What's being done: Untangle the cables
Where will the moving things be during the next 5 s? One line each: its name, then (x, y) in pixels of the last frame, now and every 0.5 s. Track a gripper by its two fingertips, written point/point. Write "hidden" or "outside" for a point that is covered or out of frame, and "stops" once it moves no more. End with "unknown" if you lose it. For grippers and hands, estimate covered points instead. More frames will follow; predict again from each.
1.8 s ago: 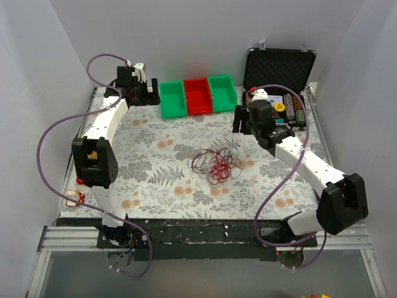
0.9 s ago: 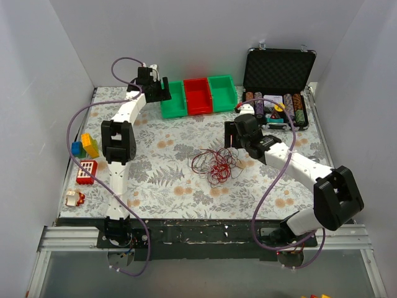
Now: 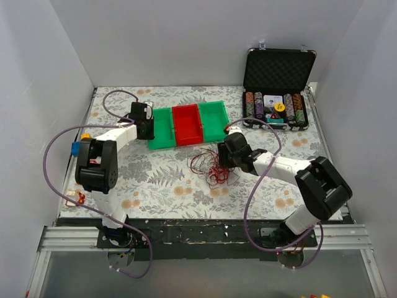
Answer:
green and red three-bin tray: (187, 125) (191, 136) (194, 144) stops
red cable: (214, 167) (209, 178) (206, 186) (207, 188) (208, 189) (207, 192) stops
thin black cable: (214, 165) (212, 177) (211, 187) (211, 189) (211, 190) (210, 192) (209, 193) (209, 193) (209, 193) (208, 192) (209, 185)
thin white cable: (212, 166) (206, 177) (202, 184) (203, 186) (203, 187) (203, 188) (202, 190) (202, 190) (202, 190) (202, 189) (203, 185)
robot's left gripper: (149, 137)/(152, 137) (152, 154)/(156, 155) (149, 147)/(159, 148) (152, 136)/(165, 137) (156, 132)/(173, 138) (175, 148)/(186, 163) (191, 153)/(193, 173) (203, 162)/(201, 180) (204, 169)/(201, 180) (203, 172)/(203, 173) (208, 161)/(208, 161)
robot's right gripper: (219, 162)/(230, 160) (217, 184)/(223, 181) (224, 195)/(226, 194) (212, 183)/(225, 175) (205, 178)/(211, 174) (205, 193)/(206, 192) (207, 193)/(213, 185) (221, 184)/(228, 179) (224, 179)/(227, 178) (224, 180)/(226, 178) (221, 179)/(229, 175)

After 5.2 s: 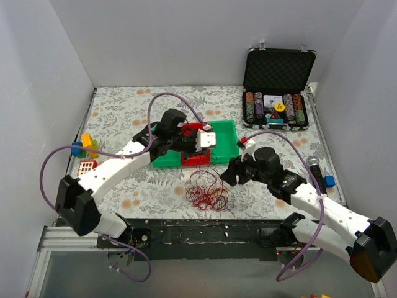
thin black cable: (210, 182) (213, 173) (213, 160) (207, 128) (198, 102) (192, 94) (199, 112) (206, 149) (208, 155) stops
thin white cable: (204, 183) (204, 180) (204, 174) (200, 163) (199, 166) (204, 176) (208, 182) (210, 180) stops
robot's left gripper: (207, 153)/(208, 154) (208, 141)/(208, 142) (210, 129)/(210, 130) (197, 76)/(198, 77) (177, 23)/(179, 24) outside (151, 11)/(155, 13) (185, 88)/(190, 95) (196, 120)/(204, 139) (204, 138)/(206, 152) (204, 143)/(205, 149)
robot's right gripper: (220, 176)/(229, 171) (214, 157)/(225, 149) (201, 154)/(210, 145) (205, 168)/(209, 165) (213, 178)/(214, 178) (222, 185)/(222, 185) (220, 178)/(231, 172) (219, 162)/(232, 156) (225, 159)/(236, 155) (230, 159)/(239, 156) (231, 159)/(239, 157)

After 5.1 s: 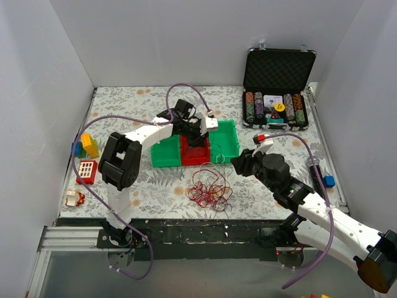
thin black cable: (208, 155) (208, 152) (211, 145) (197, 125) (187, 113) (188, 111) (186, 100) (185, 99) (185, 99) (180, 109) (179, 122)
robot's left gripper: (205, 144)/(205, 147) (205, 138)/(205, 139) (207, 120)/(207, 121) (187, 81)/(188, 82) (160, 66)/(161, 68) (168, 66)/(169, 68) (166, 54)/(168, 56) outside (162, 53)/(163, 53) (149, 69)/(150, 70) (151, 86)/(152, 86)
robot's right gripper: (231, 159)/(238, 157) (233, 159)/(236, 158) (227, 158)/(237, 155) (215, 156)/(227, 152) (208, 154)/(216, 145) (194, 177)/(199, 162) (184, 173)/(186, 168) (200, 193)/(205, 186) (208, 173)/(215, 165) (218, 167)/(226, 161) (220, 166)/(228, 160)

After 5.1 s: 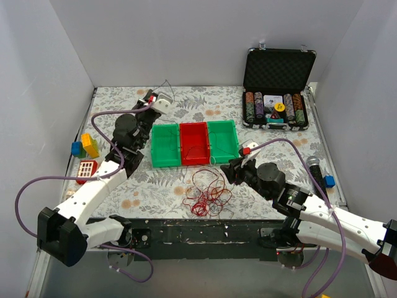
thin black cable: (179, 124) (178, 132) (182, 142) (183, 146) stops
robot's left gripper: (151, 90)/(151, 90) (144, 102)/(144, 102) (147, 125)/(148, 126) (160, 127)/(160, 128) (158, 132)/(166, 142) (168, 110)/(183, 126) (200, 141)/(206, 156) (202, 140)/(206, 154) (197, 130)/(202, 143) (200, 137)/(204, 149) (202, 145)/(202, 146)
robot's right gripper: (221, 166)/(228, 160) (222, 166)/(230, 161) (226, 163)/(234, 159) (230, 159)/(238, 156) (230, 156)/(238, 153) (231, 154)/(239, 151) (233, 152)/(241, 150) (233, 153)/(241, 150) (232, 154)/(239, 152) stops

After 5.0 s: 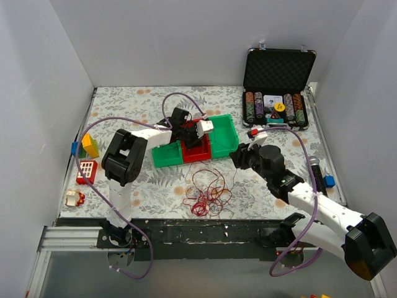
thin black cable: (185, 146) (187, 141) (187, 133) (187, 129) (185, 122) (178, 111) (176, 106) (167, 94) (159, 93) (160, 114) (165, 120)
thin white cable: (210, 184) (210, 184) (209, 184) (208, 184) (205, 185) (203, 186) (201, 188) (199, 188) stops
robot's left gripper: (202, 145)/(202, 146) (205, 124)/(205, 125) (210, 100)/(210, 101) (209, 92)/(209, 93) (209, 77)/(209, 78) (192, 55)/(193, 56) (188, 47)/(189, 48) (171, 13)/(172, 15) outside (157, 17)/(158, 18) (153, 29)/(154, 29)
robot's right gripper: (230, 153)/(237, 150) (231, 154)/(238, 151) (225, 156)/(237, 151) (219, 161)/(228, 153) (219, 165)/(226, 158) (216, 166)/(224, 159) (200, 172)/(206, 164) (198, 184)/(206, 176) (203, 189)/(212, 182) (206, 182)/(214, 175) (211, 181)/(219, 174)

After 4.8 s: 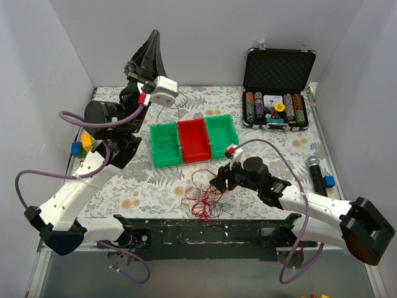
thin black cable: (166, 120) (163, 118) (162, 118) (165, 126) (166, 134) (167, 137) (167, 140) (167, 143) stops
robot's left gripper: (157, 30)/(159, 31) (151, 34)/(153, 34) (145, 36)/(146, 36) (154, 61)/(155, 62) (158, 87)/(159, 88) (161, 100)/(161, 100) (166, 111)/(167, 112) (169, 124)/(169, 125) (170, 129)/(170, 130) (164, 116)/(176, 134) (164, 128)/(173, 142)
robot's right gripper: (210, 181)/(218, 174) (212, 181)/(220, 174) (213, 182)/(221, 175) (214, 183)/(222, 177) (215, 183)/(223, 177) (215, 182)/(223, 176) (215, 183)/(223, 177) (215, 183)/(223, 178) (213, 179)/(221, 174) (214, 178)/(222, 172) (219, 170)/(228, 165)

